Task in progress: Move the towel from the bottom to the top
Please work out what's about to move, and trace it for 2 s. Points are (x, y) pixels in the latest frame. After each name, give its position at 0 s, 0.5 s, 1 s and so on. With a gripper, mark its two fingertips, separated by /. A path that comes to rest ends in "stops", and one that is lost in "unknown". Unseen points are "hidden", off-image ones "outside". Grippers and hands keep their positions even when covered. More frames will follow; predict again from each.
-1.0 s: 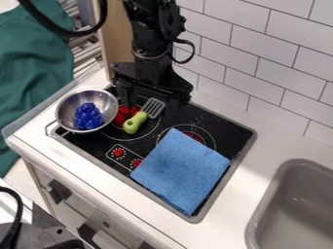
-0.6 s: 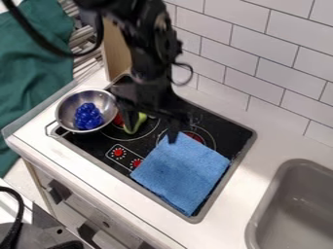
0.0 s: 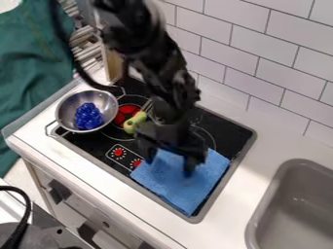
blue towel: (180, 171) (183, 169) (196, 159) (213, 142) (218, 136)
black robot gripper: (148, 163)/(188, 176) (158, 165)/(194, 180) (171, 157)/(207, 169) (189, 141)/(225, 151) (194, 134)/(231, 143)

